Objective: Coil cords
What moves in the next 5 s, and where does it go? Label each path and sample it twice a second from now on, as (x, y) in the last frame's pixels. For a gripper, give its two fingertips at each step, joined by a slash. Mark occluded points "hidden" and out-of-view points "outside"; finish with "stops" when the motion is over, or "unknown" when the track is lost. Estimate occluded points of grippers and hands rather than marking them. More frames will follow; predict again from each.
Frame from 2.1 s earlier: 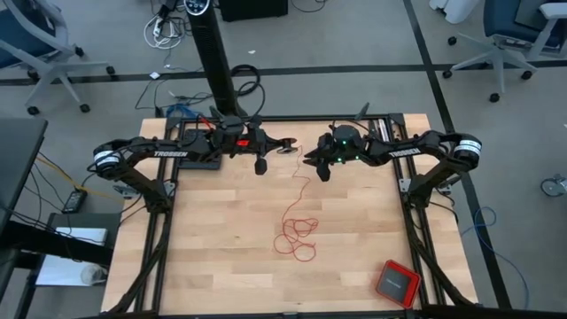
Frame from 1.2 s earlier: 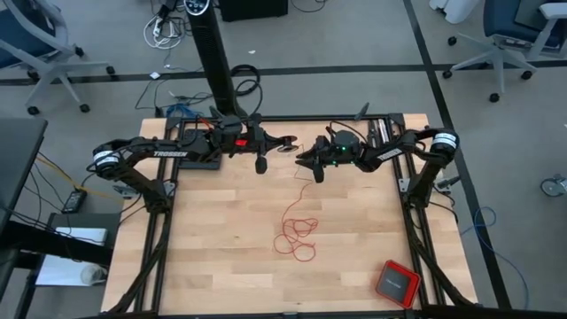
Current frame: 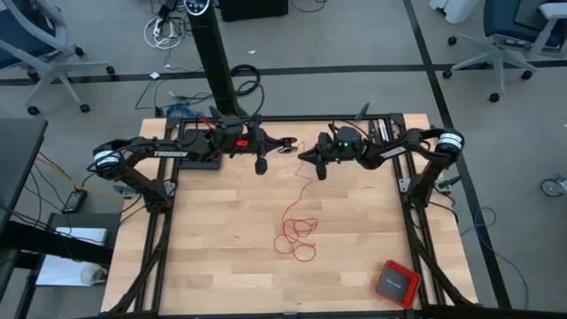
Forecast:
robot's right gripper: (298, 157)/(298, 156) (305, 144)/(305, 144) (299, 146)/(299, 146) (292, 149)/(292, 149) (282, 152)/(282, 152) (278, 148)/(278, 148) (275, 147)/(275, 147) (276, 148)/(276, 148) (276, 147)/(276, 147) (276, 155)/(277, 150) (295, 161)/(296, 156)

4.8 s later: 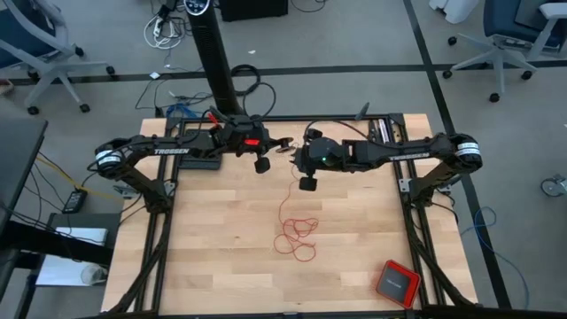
robot's left gripper: (280, 144)/(280, 144) (282, 140)/(282, 141) (289, 140)/(289, 141) (289, 142)/(289, 142) (291, 143)/(291, 144) (291, 152)/(291, 152) (290, 150)/(290, 150) (288, 153)/(288, 153) (288, 151)/(288, 151) (287, 150)/(287, 150) (289, 146)/(289, 146)
robot's right gripper: (291, 161)/(291, 156) (285, 160)/(286, 156) (278, 160)/(279, 154) (286, 167)/(286, 161) (286, 174)/(287, 168) (307, 156)/(309, 151) (309, 155)/(310, 150) (306, 160)/(307, 156) (311, 167)/(311, 163) (312, 174)/(313, 171) (307, 173)/(308, 169)

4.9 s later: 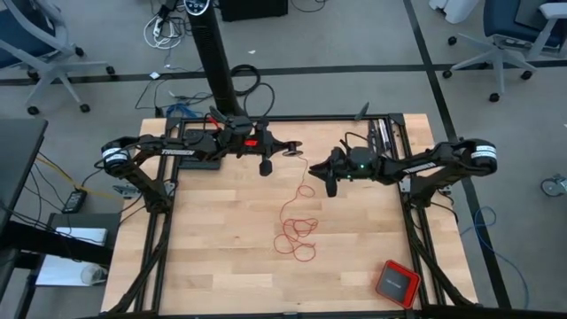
small black spool: (292, 148) (292, 148) (292, 148) (290, 152) (289, 150) (290, 141) (292, 136) stops
robot's right gripper: (309, 172)/(310, 168) (298, 180)/(299, 176) (299, 176)/(299, 175) (309, 164)/(309, 164) (313, 153)/(313, 153) (302, 146)/(302, 146) (285, 147)/(285, 146) stops

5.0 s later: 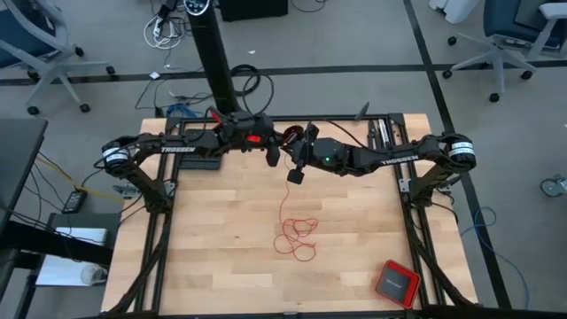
small black spool: (295, 135) (296, 133) (294, 134) (290, 140) (291, 143) (293, 145) (296, 148) (294, 148) (295, 146) stops
robot's left gripper: (291, 138)/(291, 139) (290, 134)/(290, 134) (294, 138)/(294, 138) (285, 140)/(285, 140) (281, 145)/(281, 145) (287, 145)/(287, 145) (293, 148)/(293, 148) (292, 146)/(292, 146) (293, 144)/(293, 145) stops
robot's right gripper: (281, 147)/(281, 147) (284, 149)/(284, 149) (289, 146)/(290, 145) (307, 139)/(308, 138) (312, 148)/(314, 145) (304, 161)/(305, 157) (305, 165)/(307, 161) (304, 167)/(305, 163) (304, 170)/(305, 163) (301, 173)/(302, 166) (297, 172)/(297, 166)

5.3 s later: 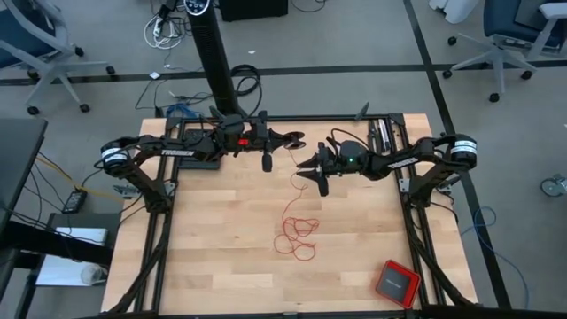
robot's right gripper: (297, 174)/(297, 167) (297, 170)/(298, 165) (305, 161)/(305, 161) (317, 140)/(317, 140) (289, 142)/(289, 142) (277, 149)/(277, 149) (287, 148)/(287, 148) (310, 139)/(310, 138) (297, 159)/(298, 154) (282, 175)/(283, 170) (283, 183)/(283, 179)

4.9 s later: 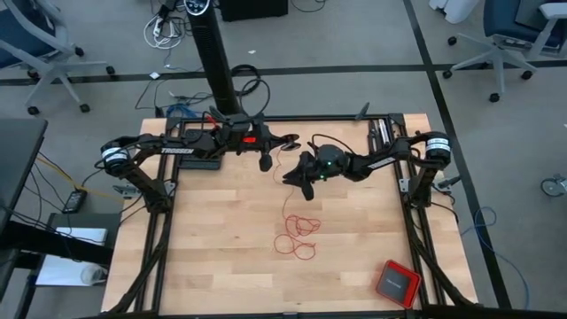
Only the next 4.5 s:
robot's right gripper: (283, 182)/(283, 178) (284, 187)/(284, 182) (284, 183)/(284, 180) (281, 173)/(282, 169) (280, 171)/(281, 166) (280, 169)/(281, 167) (286, 165)/(286, 165) (308, 146)/(308, 146) (312, 139)/(312, 139) (287, 143)/(287, 143)

